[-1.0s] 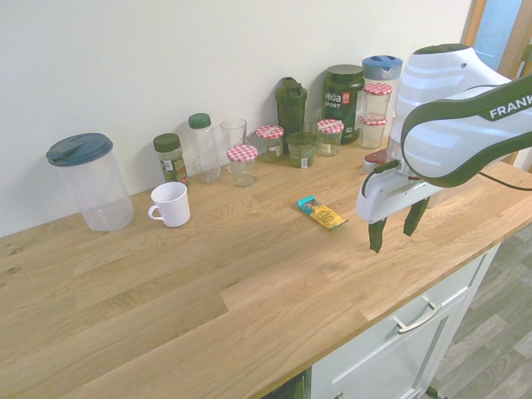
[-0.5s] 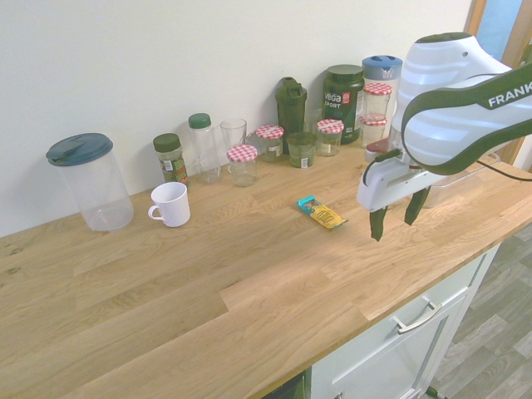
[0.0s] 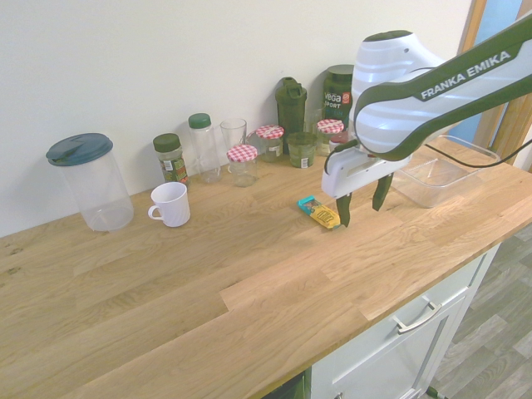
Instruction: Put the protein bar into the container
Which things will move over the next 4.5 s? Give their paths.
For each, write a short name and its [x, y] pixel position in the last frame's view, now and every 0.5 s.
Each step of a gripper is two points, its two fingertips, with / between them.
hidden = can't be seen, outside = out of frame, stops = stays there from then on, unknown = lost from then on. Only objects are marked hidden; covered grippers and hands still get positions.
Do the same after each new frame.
yellow and teal protein bar: [322, 214] [322, 214] [322, 214] [322, 214] [323, 213] [328, 200] [374, 160] [415, 153] [422, 168] [420, 180]
Franka robot gripper: [346, 226]/[376, 210] [330, 224]/[359, 209] [322, 229]/[352, 215] [322, 231]/[349, 217] [327, 228]/[345, 218] [332, 214]/[347, 206] [377, 173]/[393, 168] [418, 166]/[434, 162] [426, 177]/[443, 173] [426, 173]/[442, 172]

